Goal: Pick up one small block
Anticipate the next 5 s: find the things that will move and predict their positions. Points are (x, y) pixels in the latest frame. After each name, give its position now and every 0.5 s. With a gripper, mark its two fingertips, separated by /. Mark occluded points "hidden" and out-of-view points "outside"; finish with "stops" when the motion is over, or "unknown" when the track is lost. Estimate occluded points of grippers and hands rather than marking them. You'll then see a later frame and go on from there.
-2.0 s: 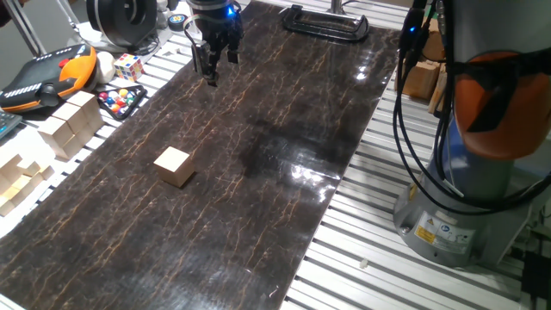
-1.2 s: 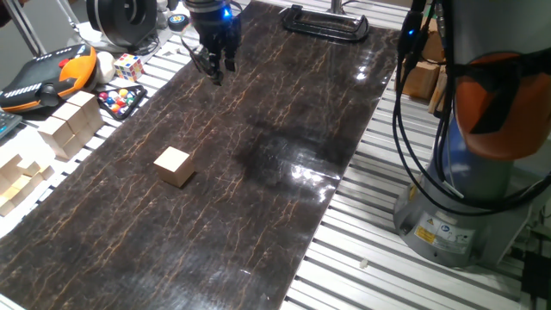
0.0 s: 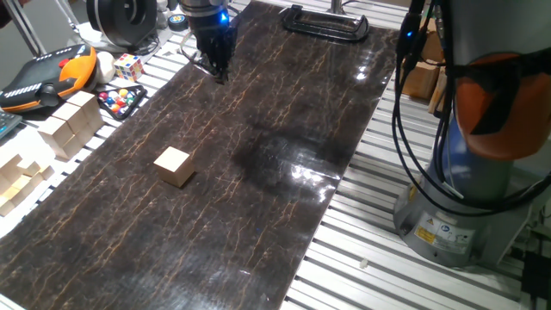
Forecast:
gripper: (223, 81)/(223, 81) (216, 89)/(216, 89) (210, 101)/(210, 101) (206, 110)/(206, 110) (203, 122)/(203, 122) (203, 122)/(203, 122) (203, 122)/(203, 122) (191, 128)/(195, 124) (178, 141)/(193, 126) (166, 155)/(191, 132) (161, 166)/(186, 143)

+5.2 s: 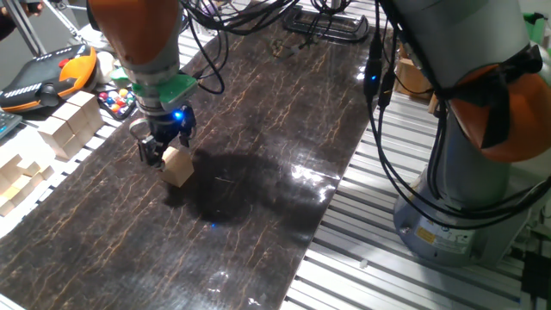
small wooden block: (175, 167) (175, 167) (175, 167) (175, 167) (175, 167) (176, 167) (179, 161) (183, 150) (189, 126) (191, 123) (192, 121)
gripper: (160, 167)/(185, 144) (158, 170)/(183, 147) (157, 172)/(183, 149) (158, 174)/(182, 151) (158, 175)/(183, 152) (161, 174)/(183, 153) (165, 171)/(181, 154) (170, 156)/(187, 139) (178, 133)/(195, 116) (181, 126)/(197, 110) (181, 126)/(197, 109)

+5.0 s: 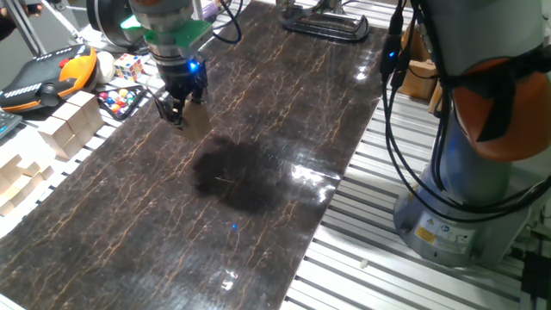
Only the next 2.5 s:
small wooden block: (192, 121) (197, 108) (201, 94) (203, 88) stops
gripper: (181, 126)/(197, 109) (184, 116)/(199, 99) (190, 97)/(206, 81) (194, 92)/(210, 76) stops

